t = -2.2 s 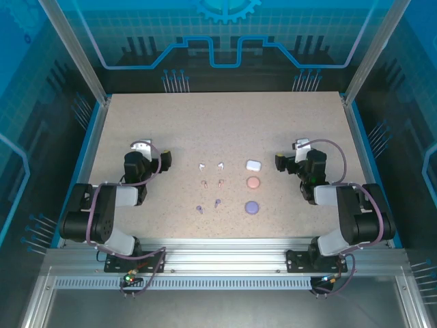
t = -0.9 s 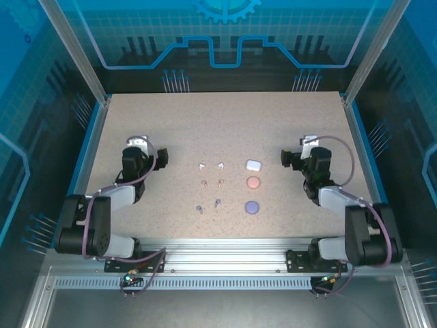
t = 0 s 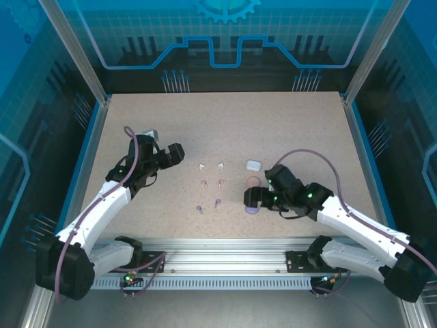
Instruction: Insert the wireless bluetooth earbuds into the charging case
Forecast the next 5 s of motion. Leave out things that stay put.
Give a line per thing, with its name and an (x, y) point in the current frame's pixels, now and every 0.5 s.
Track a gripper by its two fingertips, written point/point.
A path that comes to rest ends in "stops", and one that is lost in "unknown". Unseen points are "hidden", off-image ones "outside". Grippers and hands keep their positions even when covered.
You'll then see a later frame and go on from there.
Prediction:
robot's left gripper: (157, 157)/(179, 150) (164, 158)/(185, 151) (167, 159)/(188, 152) (172, 160)/(193, 155) (175, 161)/(196, 156) (177, 160)/(198, 155) (178, 159)/(199, 155) stops
robot's right gripper: (248, 198)/(268, 201) (233, 220)/(255, 223) (227, 216)/(249, 220) (234, 209)/(255, 214) (241, 201)/(261, 209) (231, 211)/(253, 217) (231, 208)/(253, 215) (235, 197)/(255, 206) (239, 193)/(262, 201) (241, 196)/(261, 204) (239, 198)/(256, 207)

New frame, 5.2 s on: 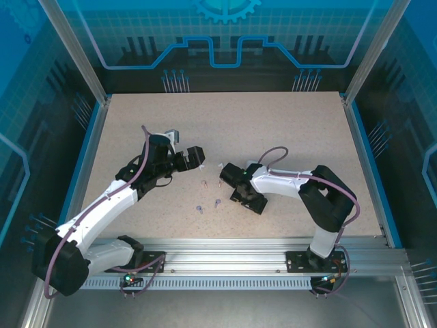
purple charging case: hidden hidden hidden hidden (251, 188) (246, 171) hidden hidden hidden hidden hidden
robot's left gripper: (181, 159)/(202, 153) (183, 159)/(203, 154) (184, 161)/(204, 156) (182, 162)/(199, 157) (201, 169)/(216, 166) (221, 182)/(233, 184) (232, 168)/(241, 169) (237, 165)/(243, 165) (238, 163)/(241, 163) stops
robot's right gripper: (241, 200)/(257, 208) (243, 200)/(257, 208) (246, 201)/(257, 207) (247, 201)/(256, 207) (247, 184)/(255, 191) (241, 166)/(248, 174) (236, 163)/(242, 172) (236, 161)/(242, 169) (236, 159)/(242, 167) (234, 156)/(243, 169) (259, 154)/(271, 170)

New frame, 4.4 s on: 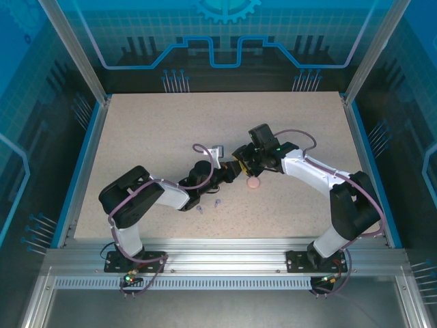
robot's left gripper: (238, 163)/(241, 163) (237, 162)/(240, 162) (229, 166)/(231, 167) (230, 171)/(232, 172) (229, 170)/(231, 170) (229, 166)/(231, 166) (230, 164)/(231, 164) stops
robot's right gripper: (235, 158)/(242, 167) (253, 149)/(264, 167) (257, 160)/(270, 167) (237, 166)/(249, 168) (237, 167)/(246, 169) (245, 170)/(255, 173) (243, 163)/(249, 165) (236, 162)/(241, 164) (235, 163)/(237, 163) stops

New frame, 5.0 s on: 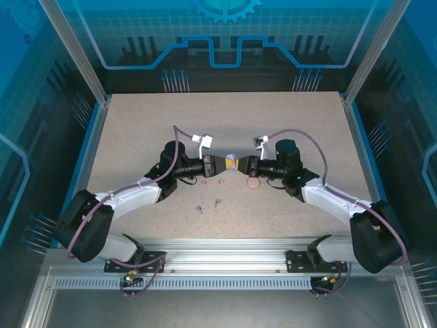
purple charging case: (231, 162) (233, 160) (234, 155) (234, 152) (233, 155) (231, 156) (229, 154) (216, 148) (203, 140) (190, 124) (177, 108)
robot's left gripper: (230, 162)/(232, 163) (227, 162)/(235, 163) (212, 139)/(227, 142) (222, 158)/(230, 160) (228, 160)/(232, 162) (230, 159)/(232, 160) (231, 159)/(233, 159) (226, 158)/(228, 159) (202, 143)/(205, 144) (182, 116)/(186, 117) (177, 109)/(181, 110)
robot's right gripper: (234, 163)/(235, 164) (237, 162)/(237, 162) (242, 149)/(242, 149) (240, 152)/(240, 151) (237, 153)/(237, 153) (235, 154)/(235, 154) (236, 153)/(236, 153) (237, 147)/(244, 143) (233, 162)/(243, 160) (201, 206)/(210, 202) (196, 208)/(203, 203)

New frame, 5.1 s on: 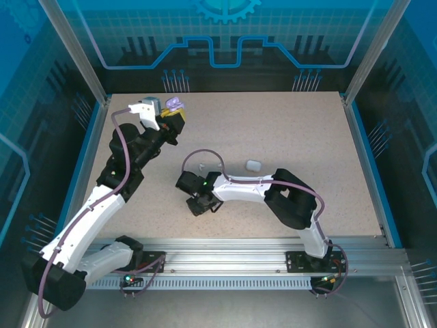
robot's right gripper: (196, 209)/(204, 204) (198, 208)/(203, 205) (199, 206)/(200, 205) (199, 206)/(203, 203) (200, 205)/(210, 200) (205, 215)/(217, 211) (200, 220)/(212, 216) (191, 218)/(201, 214) (193, 214)/(203, 209) (193, 217)/(202, 213) (195, 223)/(204, 218)

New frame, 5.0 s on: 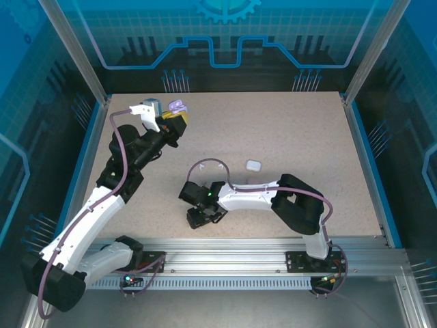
purple charging case: (178, 108) (178, 108) (177, 108) (177, 107) (177, 107) (181, 109) (206, 123) (225, 131) (230, 129) stops
robot's left gripper: (180, 112)/(184, 112) (180, 112)/(184, 112) (179, 111)/(184, 112) (179, 111)/(183, 112) (179, 111)/(183, 112) (182, 112)/(186, 113) (211, 129)/(214, 132) (232, 136)/(235, 141) (232, 131)/(236, 136) stops
robot's right gripper: (195, 223)/(204, 218) (197, 219)/(206, 215) (197, 218)/(205, 215) (197, 218)/(202, 216) (202, 217)/(205, 215) (217, 194)/(221, 193) (245, 129)/(248, 128) (242, 114)/(245, 112) (236, 124)/(238, 122) (234, 125)/(237, 123) (232, 126)/(235, 125)

